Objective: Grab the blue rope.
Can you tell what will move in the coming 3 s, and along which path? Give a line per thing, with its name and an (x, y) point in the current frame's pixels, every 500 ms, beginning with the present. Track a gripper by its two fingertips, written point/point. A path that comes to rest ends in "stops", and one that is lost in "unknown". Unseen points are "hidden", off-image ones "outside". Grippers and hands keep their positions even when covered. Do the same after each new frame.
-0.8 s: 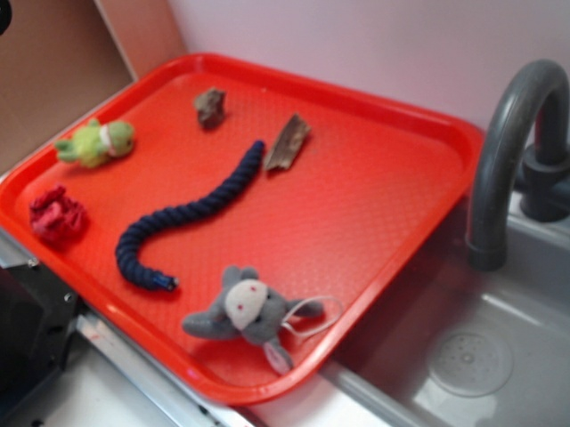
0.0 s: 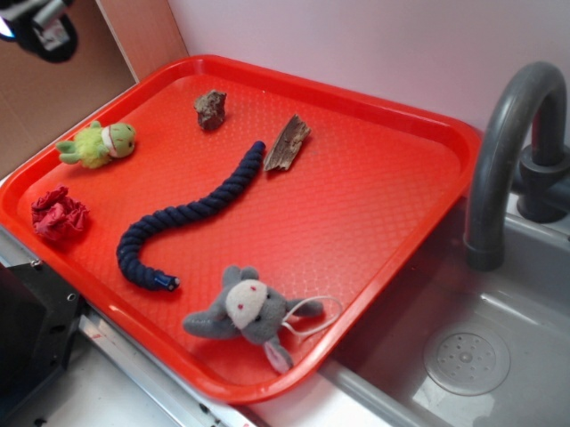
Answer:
dark blue rope: (182, 213) (182, 213) (182, 213) (182, 213) (185, 210) (187, 205) (162, 149)
black robot gripper: (60, 55)/(28, 20) (109, 123)/(79, 84) (158, 192)/(129, 149) (183, 246)/(162, 196) (194, 243)/(176, 199) (196, 231)/(181, 196) (181, 164)/(166, 137)

